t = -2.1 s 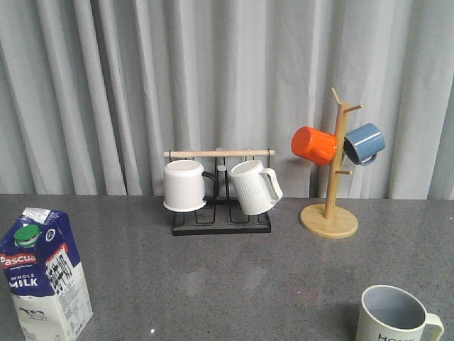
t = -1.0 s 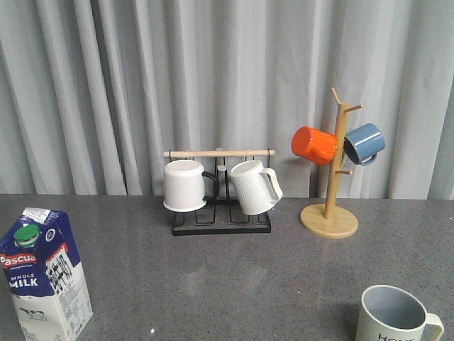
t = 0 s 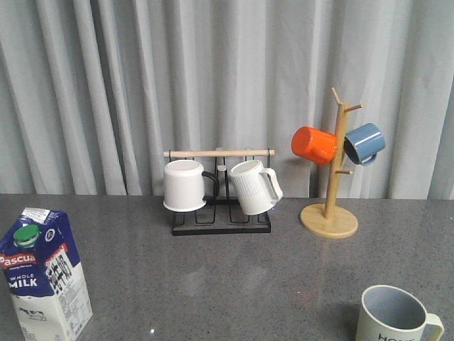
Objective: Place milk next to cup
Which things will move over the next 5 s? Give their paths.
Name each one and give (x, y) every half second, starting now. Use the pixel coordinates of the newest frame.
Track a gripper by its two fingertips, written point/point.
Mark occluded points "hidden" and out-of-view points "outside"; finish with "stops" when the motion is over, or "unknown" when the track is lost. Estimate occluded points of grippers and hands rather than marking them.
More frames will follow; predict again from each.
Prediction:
white HOME mug: (394, 317) (394, 317) (394, 317) (394, 317) (390, 316) (383, 313) (361, 297) (314, 284) (282, 297) (256, 308) (256, 308)
robot's right gripper: outside outside outside outside outside (415, 333)/(428, 333) (413, 324)/(415, 324) (310, 272)/(312, 271) (284, 314)/(287, 313) (281, 323)/(300, 317) (304, 330)/(323, 321)

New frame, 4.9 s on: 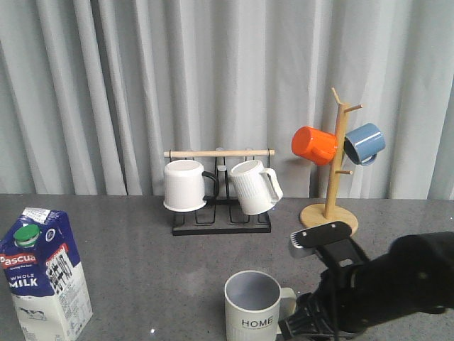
blue and white milk carton: (47, 277) (47, 277) (47, 277) (47, 277) (47, 277) (47, 277) (47, 277) (47, 277) (45, 277) (81, 262) (139, 257)
robot's left gripper: outside outside outside outside outside/(11, 199) outside/(29, 219) outside/(32, 228) (7, 245)/(42, 244) (16, 257)/(48, 257) (45, 251)/(67, 248) (122, 233)/(141, 230)
robot's right gripper: (295, 325)/(316, 317) outside outside outside outside stops

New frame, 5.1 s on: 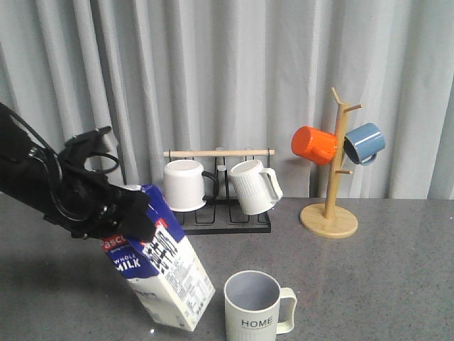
blue and white milk carton: (157, 258) (170, 285) (170, 286) (175, 286) (169, 288) stops
robot's left gripper: (133, 239)/(153, 238) (153, 271)/(173, 273) (151, 273)/(171, 274) (147, 277)/(179, 279) (130, 237)/(163, 240) (27, 171)/(28, 171) outside outside outside outside outside

